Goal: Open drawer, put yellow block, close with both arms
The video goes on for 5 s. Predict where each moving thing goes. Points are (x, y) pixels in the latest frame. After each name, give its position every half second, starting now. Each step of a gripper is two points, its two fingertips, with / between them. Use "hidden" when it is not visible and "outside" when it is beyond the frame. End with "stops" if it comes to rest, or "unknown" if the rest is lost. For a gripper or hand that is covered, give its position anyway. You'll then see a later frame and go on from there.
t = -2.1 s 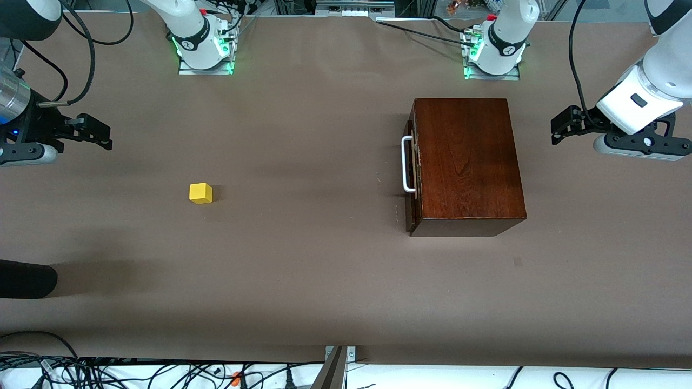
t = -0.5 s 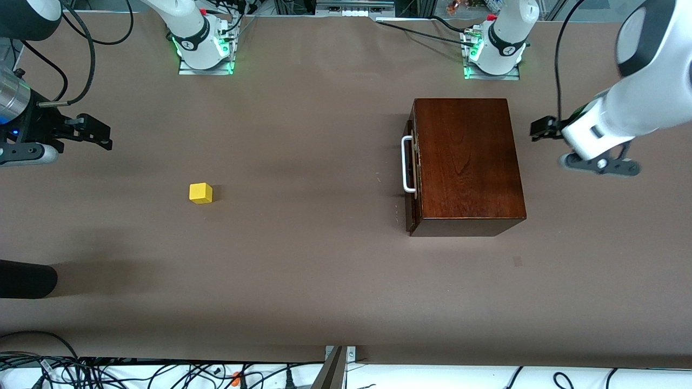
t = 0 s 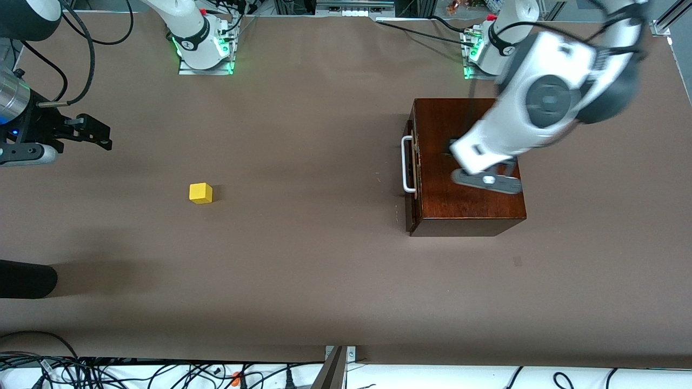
wooden drawer with white handle: (460, 165) (460, 165) (460, 165) (460, 165) (460, 165) (460, 165) (460, 165) (460, 165) (459, 165) (450, 165) (440, 165)
robot's left gripper: (450, 155)/(486, 162) (390, 162)/(423, 166) (378, 159)/(409, 161) (377, 163)/(408, 163) (374, 169)/(404, 168) (376, 173)/(406, 173) (381, 175)/(410, 175) (379, 169)/(408, 167) (379, 168)/(407, 166) (366, 168)/(396, 165) (353, 167)/(383, 165)

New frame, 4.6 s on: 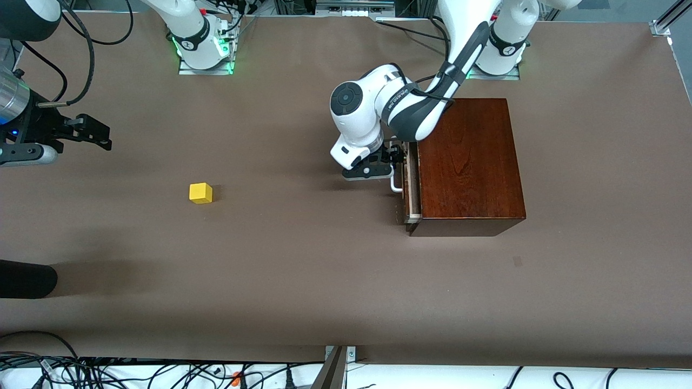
wooden drawer with white handle: (448, 165) (438, 165) (428, 165) (420, 165) (414, 165) stops
robot's left gripper: (364, 167)/(393, 165) (351, 167)/(380, 165) (341, 166)/(371, 165) (337, 165)/(366, 164) (324, 160)/(355, 160) (352, 144)/(386, 143) (451, 147)/(493, 150) (539, 154)/(586, 158) (554, 151)/(598, 152) (555, 141)/(598, 141) (553, 140)/(597, 140)
robot's right gripper: (64, 148)/(108, 146) (64, 148)/(108, 146) (66, 150)/(110, 147) (100, 164)/(140, 161) (125, 178)/(161, 175) (146, 195)/(179, 192) (176, 204)/(206, 200) (178, 200)/(207, 197) (179, 194)/(207, 192) (183, 193)/(207, 192) (188, 193)/(204, 192)

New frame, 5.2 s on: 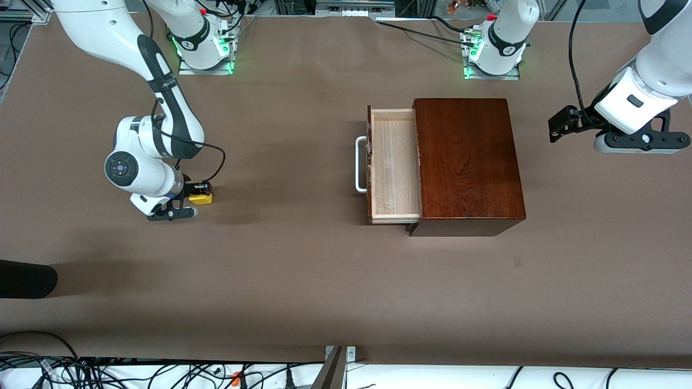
yellow block: (200, 194) (229, 193) (291, 170) (347, 147) (377, 128) (386, 139) (385, 144) (384, 150) stops
robot's left gripper: (553, 138)/(596, 139) (552, 137)/(595, 138) (549, 136)/(592, 138) (549, 135)/(592, 137) (549, 135)/(592, 137) (549, 135)/(593, 136) (549, 135)/(593, 136) (549, 135)/(592, 136) (549, 135)/(592, 136) (548, 135)/(592, 136) (537, 132)/(581, 135)
robot's right gripper: (190, 194)/(206, 193) (218, 194)/(235, 189) (273, 183)/(288, 171) (340, 147)/(351, 132) (373, 134)/(379, 120) (385, 145)/(389, 131) (385, 150)/(387, 136) (384, 156)/(384, 141) (383, 160)/(385, 140) (386, 156)/(390, 130) (316, 166)/(336, 134)

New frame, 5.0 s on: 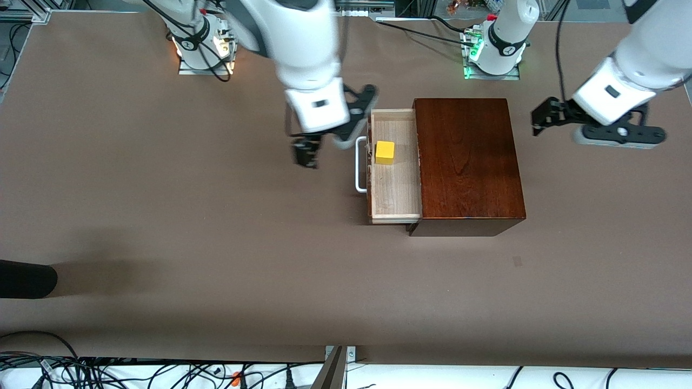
yellow block: (385, 152) (385, 152) (385, 152) (385, 152) (385, 152) (386, 152) (402, 152) (422, 152) hidden hidden hidden
wooden drawer with white handle: (414, 165) (414, 165) (414, 165) (414, 165) (414, 165) (415, 165) (432, 165) (452, 165) (458, 165) stops
robot's left gripper: (538, 132)/(581, 135) (475, 117)/(512, 136) (401, 113)/(417, 146) (353, 124)/(352, 156) (343, 147)/(338, 175) (352, 149)/(345, 177) (369, 150)/(364, 179) (389, 160)/(384, 189) (398, 164)/(393, 194) (382, 147)/(382, 179) (438, 141)/(453, 174)
robot's right gripper: (317, 165)/(336, 134) (214, 158)/(248, 126) (149, 136)/(192, 109) (107, 132)/(151, 114) (93, 137)/(135, 126) (85, 142)/(128, 134) (75, 144)/(118, 136) (71, 144)/(114, 137) stops

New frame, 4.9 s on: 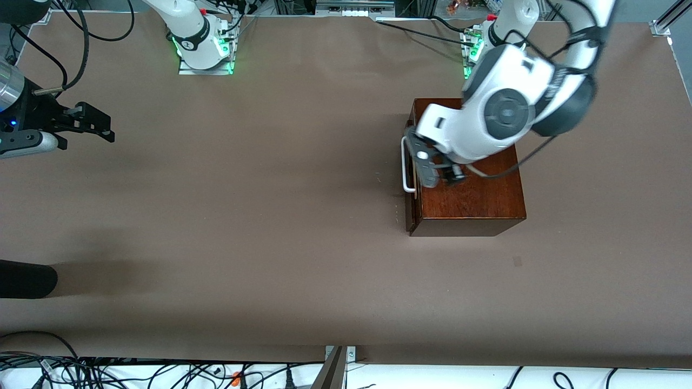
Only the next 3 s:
robot's left gripper: (429, 141)/(442, 175) (493, 149)/(520, 177) (545, 146)/(586, 169) (571, 158)/(617, 166) (581, 150)/(625, 154) (569, 148)/(613, 152) (569, 147)/(613, 153)

